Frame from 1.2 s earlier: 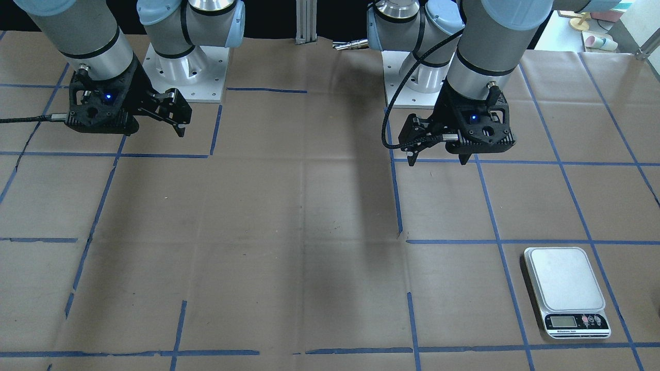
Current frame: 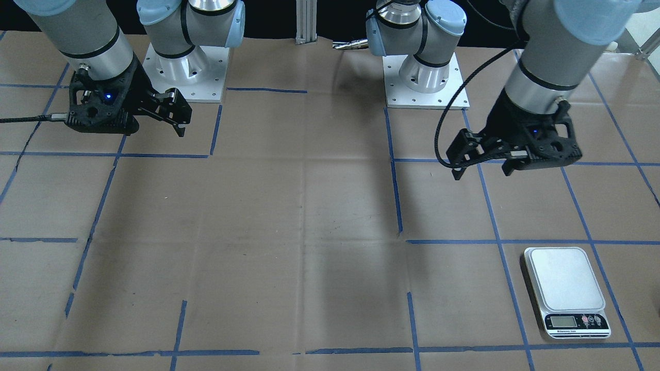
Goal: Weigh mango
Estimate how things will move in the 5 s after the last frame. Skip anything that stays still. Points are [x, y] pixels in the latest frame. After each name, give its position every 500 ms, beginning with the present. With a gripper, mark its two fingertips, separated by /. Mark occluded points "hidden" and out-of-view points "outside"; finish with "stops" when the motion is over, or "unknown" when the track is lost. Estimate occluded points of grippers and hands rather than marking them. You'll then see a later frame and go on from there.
red-yellow mango: hidden hidden hidden hidden hidden hidden hidden hidden [638, 282] [597, 278] [574, 278]
robot's left gripper: [502, 174]/[457, 177] [619, 203]/[575, 206] outside outside outside outside outside outside [636, 286]/[613, 289] [596, 285]/[573, 288] [579, 285]/[556, 288]

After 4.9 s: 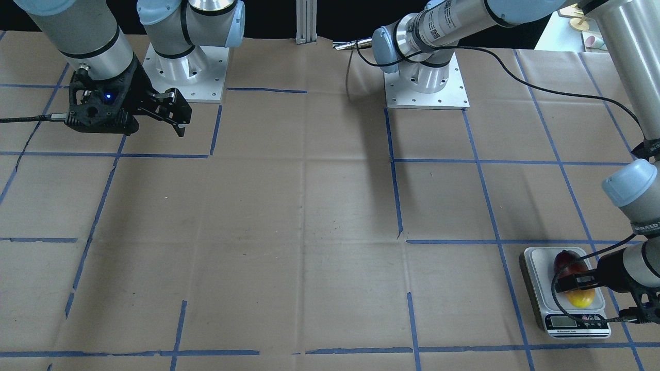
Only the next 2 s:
robot's left gripper: [579, 285]/[556, 288] [611, 273]/[575, 280] [581, 227]/[540, 237] [486, 181]/[441, 190] [461, 152]/[416, 157]

